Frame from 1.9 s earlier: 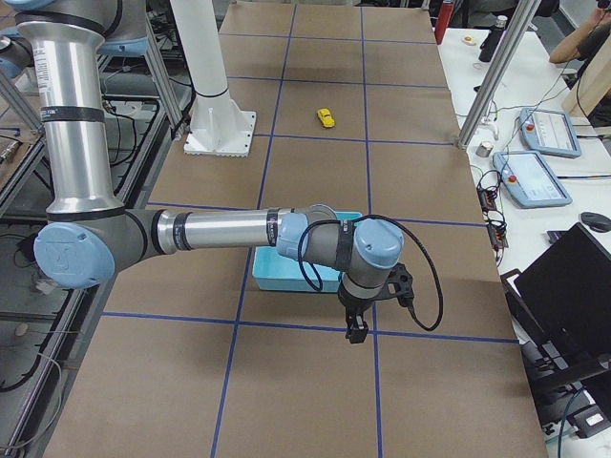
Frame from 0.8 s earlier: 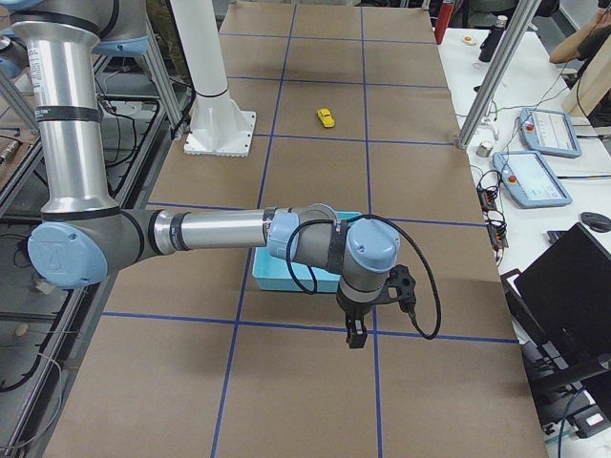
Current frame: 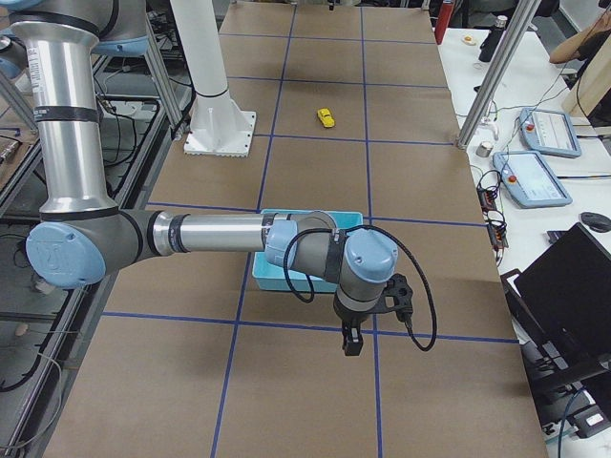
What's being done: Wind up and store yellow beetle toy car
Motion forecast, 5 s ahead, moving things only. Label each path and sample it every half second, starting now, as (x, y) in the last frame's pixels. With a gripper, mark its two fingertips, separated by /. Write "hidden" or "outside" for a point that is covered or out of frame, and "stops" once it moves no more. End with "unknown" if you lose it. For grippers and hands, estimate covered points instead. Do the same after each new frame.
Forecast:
robot's left gripper: (337, 4)/(331, 11) (336, 11)/(328, 17) (336, 23)/(324, 28) (332, 42)/(316, 45) (324, 63)/(306, 65) (320, 75)/(300, 76) (325, 87)/(304, 89) (334, 100)/(314, 103) (347, 105)/(328, 110) (347, 109)/(328, 114) (340, 115)/(321, 119)

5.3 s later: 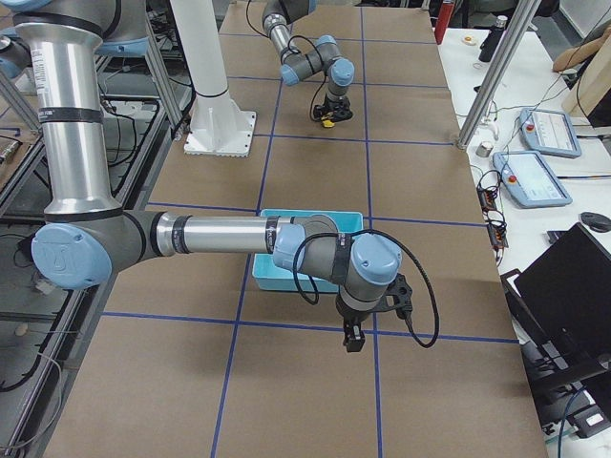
yellow beetle toy car: (326, 117) (326, 117) (326, 117) (326, 117) (325, 117) (324, 114) (324, 105) (323, 96) (321, 90) (321, 86) (322, 83)
robot's left gripper: (338, 116)/(320, 120) (339, 116)/(323, 120) (339, 118)/(323, 122) (336, 120)/(323, 123) (333, 122)/(321, 124) (330, 121)/(320, 123) (330, 111)/(319, 112) (327, 97)/(316, 98) (326, 94)/(315, 94) (326, 91)/(316, 91) (329, 87)/(318, 87)

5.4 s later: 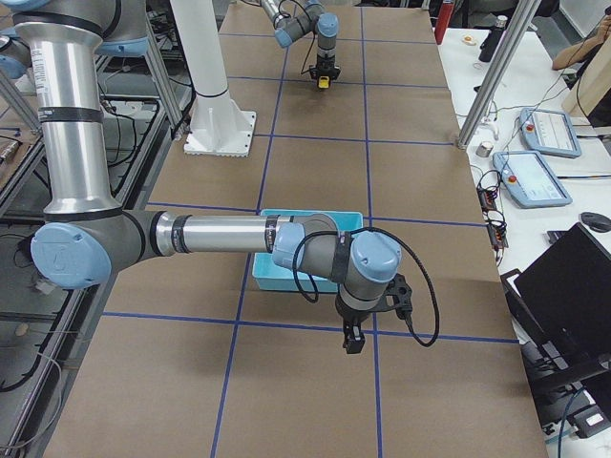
yellow beetle toy car: (324, 81) (325, 81) (326, 80) (326, 80) (325, 78) (325, 76) (325, 74) (325, 71) (324, 69) (323, 66) (323, 64)
robot's left gripper: (329, 86)/(319, 86) (330, 87)/(320, 86) (331, 86)/(321, 86) (332, 85)/(322, 85) (331, 83)/(321, 83) (330, 81)/(321, 81) (331, 79)/(321, 79) (330, 77)/(321, 77) (330, 75)/(320, 75) (328, 72)/(319, 72) (328, 70)/(318, 70)

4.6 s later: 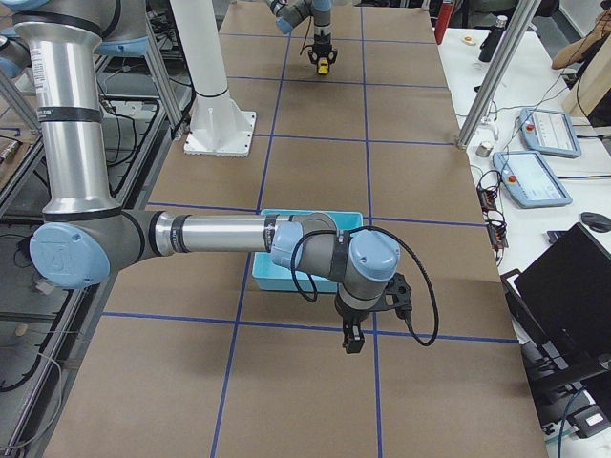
yellow beetle toy car: (323, 66) (323, 64) (321, 73) (320, 83) (315, 110) (307, 154) (299, 199) hidden hidden hidden hidden
robot's left gripper: (328, 72)/(319, 72) (328, 69)/(318, 70) (328, 68)/(318, 69) (330, 67)/(317, 68) (336, 63)/(319, 64) (338, 59)/(321, 61) (340, 55)/(323, 58) (344, 42)/(329, 48) (341, 19)/(331, 27) (332, 2)/(332, 10) outside/(330, 5)
robot's right gripper: (341, 308)/(347, 346) (341, 308)/(347, 346) (341, 308)/(347, 346) (341, 308)/(347, 346) (341, 308)/(346, 346) (341, 307)/(346, 345) (341, 307)/(346, 345) (341, 307)/(346, 344) (342, 306)/(347, 343) (345, 286)/(357, 320) (349, 240)/(375, 263)

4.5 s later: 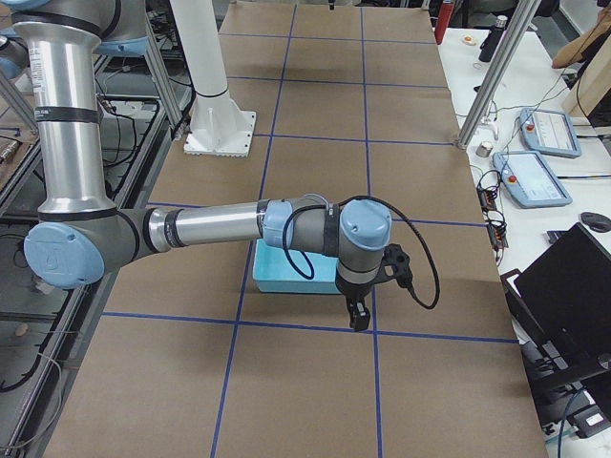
robot's right gripper: (344, 289)/(355, 325) (349, 244)/(375, 269) (338, 206)/(367, 218) (319, 188)/(346, 195) (298, 185)/(324, 191) (283, 197)/(308, 201) (281, 203)/(306, 206) (284, 205)/(309, 207) (288, 205)/(312, 207) (286, 206)/(310, 208) (291, 209)/(307, 210)

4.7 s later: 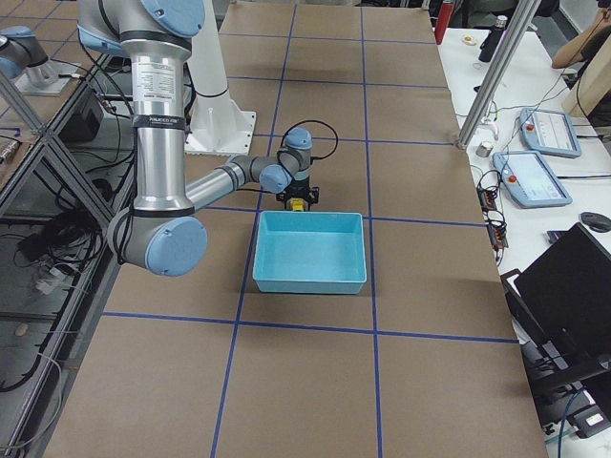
yellow beetle toy car: (297, 208) (304, 202) (312, 196) (319, 192) (321, 234) (319, 248) (316, 249) (313, 251) (311, 253) stops
robot's right gripper: (287, 208)/(310, 210) (294, 208)/(306, 209) (303, 190)/(316, 192) (312, 189)/(327, 190) (310, 231)/(326, 231) (315, 251)/(330, 251) (309, 245)/(323, 246) (304, 247)/(319, 248) (300, 244)/(316, 247) (295, 229)/(323, 232) (310, 226)/(339, 234)

